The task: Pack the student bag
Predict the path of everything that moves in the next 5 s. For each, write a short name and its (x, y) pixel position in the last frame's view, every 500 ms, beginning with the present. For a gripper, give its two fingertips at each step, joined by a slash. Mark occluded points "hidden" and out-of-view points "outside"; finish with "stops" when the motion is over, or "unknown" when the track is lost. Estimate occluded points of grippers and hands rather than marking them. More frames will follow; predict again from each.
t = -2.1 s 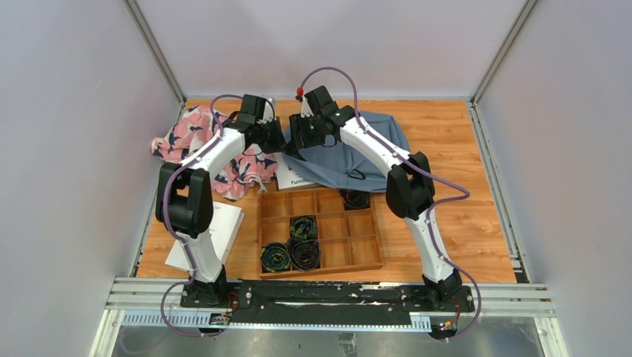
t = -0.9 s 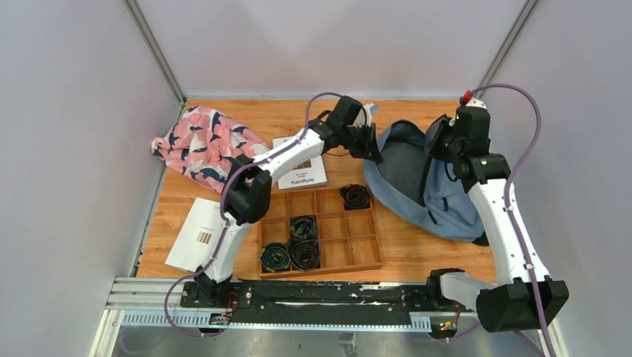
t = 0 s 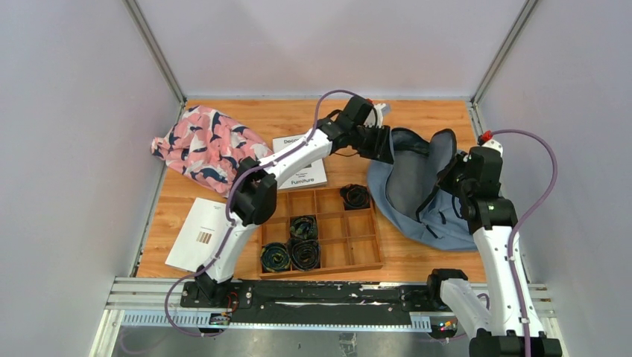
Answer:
robot's left gripper: (384, 159)/(392, 161) (309, 127)/(325, 127) (300, 151)/(318, 154) (306, 149)/(324, 153) (321, 149)/(339, 155) (320, 145)/(339, 152) (312, 137)/(336, 145) (308, 149)/(325, 154) (307, 151)/(319, 154) (311, 152)/(311, 152) (321, 138)/(321, 138)
robot's right gripper: (441, 173)/(441, 173) (440, 171)/(440, 171) (437, 170)/(437, 170) (436, 171)/(436, 171) (437, 174)/(437, 174) (439, 176)/(439, 176) (437, 177)/(437, 177) (431, 179)/(431, 179) (430, 179)/(430, 179) (430, 179)/(430, 179) (417, 177)/(433, 184)

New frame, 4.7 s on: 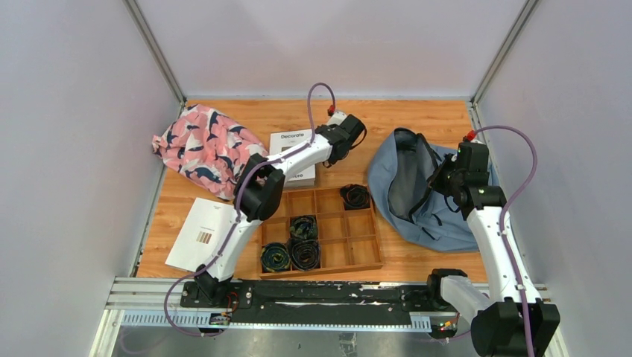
white Decorate Furniture book: (292, 159) (310, 148) (323, 146) (331, 155) (332, 158) (333, 162) (340, 155) (353, 138) (357, 131) (349, 121) (334, 119)
robot's left gripper: (312, 149)/(312, 150) (325, 134)/(325, 135) (328, 138)/(328, 138) (335, 146)/(335, 146) (338, 150)/(339, 150) (342, 155)/(345, 157) (316, 133)/(344, 146) (282, 150)/(308, 147) (307, 151)/(317, 138) (316, 146)/(319, 134) (323, 142)/(323, 133)
robot's right gripper: (430, 179)/(431, 180) (411, 169)/(426, 176) (367, 132)/(379, 141) (345, 128)/(362, 143) (343, 136)/(359, 152) (346, 146)/(353, 153) (357, 143)/(363, 150) (375, 130)/(380, 135) (380, 122)/(382, 127) (379, 114)/(378, 120) (367, 119)/(366, 124)

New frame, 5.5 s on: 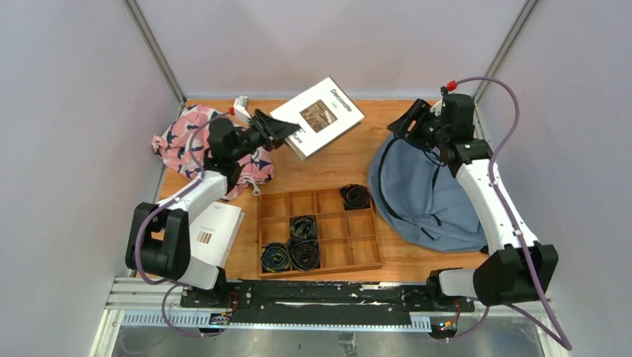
blue backpack: (430, 197) (430, 197) (430, 195) (430, 195) (431, 198) (432, 200) (431, 200) (431, 200) (431, 200) (437, 206) (446, 213)
white Decorate Furniture book: (317, 117) (307, 122) (316, 132) (363, 152) (396, 172) hidden (408, 175) (410, 171) (415, 164) hidden hidden
robot's left gripper: (298, 130)/(299, 126) (286, 132)/(290, 128) (295, 140)/(299, 136) (348, 156)/(352, 154) (380, 167)/(385, 166) (403, 177)/(408, 174) (403, 177)/(418, 169) (398, 149)/(411, 148) (402, 154)/(408, 152) (401, 162)/(407, 161) (394, 175)/(401, 174)
robot's right gripper: (388, 127)/(402, 136) (375, 169)/(396, 171) (397, 166)/(397, 166) (431, 163)/(431, 163) (418, 163)/(418, 163) (404, 158)/(404, 158) (400, 158)/(400, 158) (404, 157)/(404, 157) (405, 157)/(405, 157) (404, 158)/(404, 158) (399, 160)/(399, 160)

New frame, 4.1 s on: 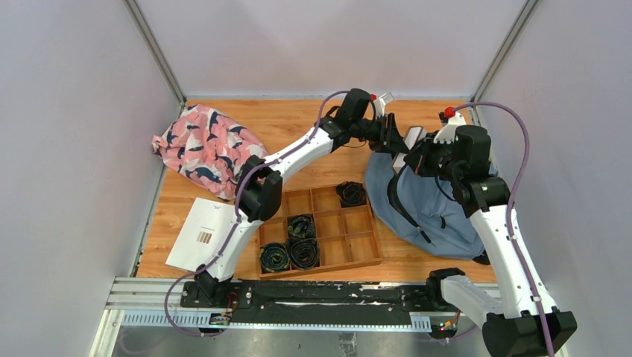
blue backpack: (431, 200) (440, 207) (449, 214) (451, 215) (454, 213) (448, 212) (443, 212) (441, 212) stops
white Decorate Furniture book: (416, 163) hidden hidden hidden hidden (412, 194) stops
robot's left gripper: (403, 154)/(409, 153) (397, 168)/(402, 167) (392, 175)/(403, 175) (403, 174)/(413, 174) (400, 180)/(414, 182) (387, 174)/(401, 177) (384, 176)/(395, 179) (384, 179)/(393, 180) (396, 179)/(396, 179) (400, 179)/(400, 179) (402, 177)/(402, 177)
robot's right gripper: (405, 157)/(405, 157) (404, 159)/(404, 159) (399, 160)/(399, 160) (398, 161)/(398, 161) (404, 164)/(404, 164) (411, 166)/(411, 166) (410, 167)/(410, 167) (408, 167)/(408, 167) (405, 168)/(405, 168) (402, 171)/(402, 171) (400, 173)/(400, 173)

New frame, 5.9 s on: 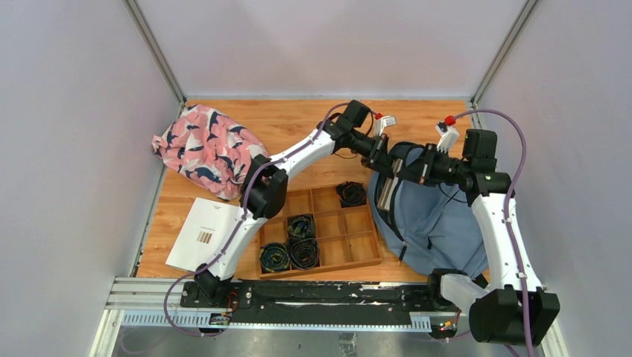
white Decorate Furniture book: (409, 194) hidden hidden hidden (409, 195) (410, 198) (415, 200) (418, 201) (418, 203) (418, 204) hidden
robot's left gripper: (393, 177)/(393, 177) (407, 178)/(407, 178) (402, 177)/(409, 176) (398, 170)/(408, 170) (395, 172)/(406, 173) (396, 182)/(407, 184) (397, 180)/(410, 183) (411, 179)/(412, 179) (409, 184)/(413, 183) (395, 187)/(409, 190) (389, 184)/(404, 189)
robot's right gripper: (398, 174)/(398, 174) (397, 174)/(397, 174) (398, 174)/(398, 174) (400, 173)/(400, 173) (400, 173)/(400, 173) (400, 173)/(400, 173) (411, 178)/(411, 178) stops

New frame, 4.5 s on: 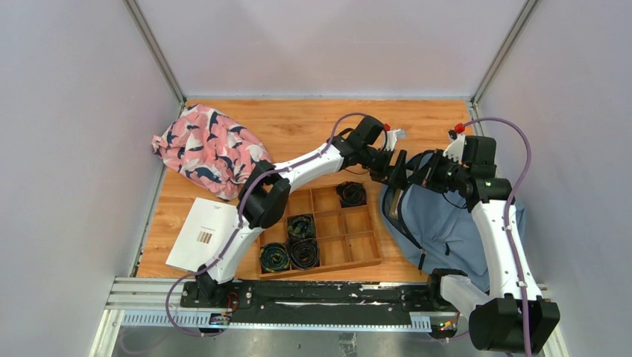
robot's left gripper: (395, 187)/(409, 190) (387, 184)/(402, 189) (343, 158)/(361, 162) (242, 168)/(271, 164) (214, 209)/(244, 202) (218, 216)/(246, 211) (214, 219)/(237, 216) (216, 214)/(237, 210) (218, 211)/(234, 208) (217, 211)/(232, 209) (222, 208)/(223, 207)

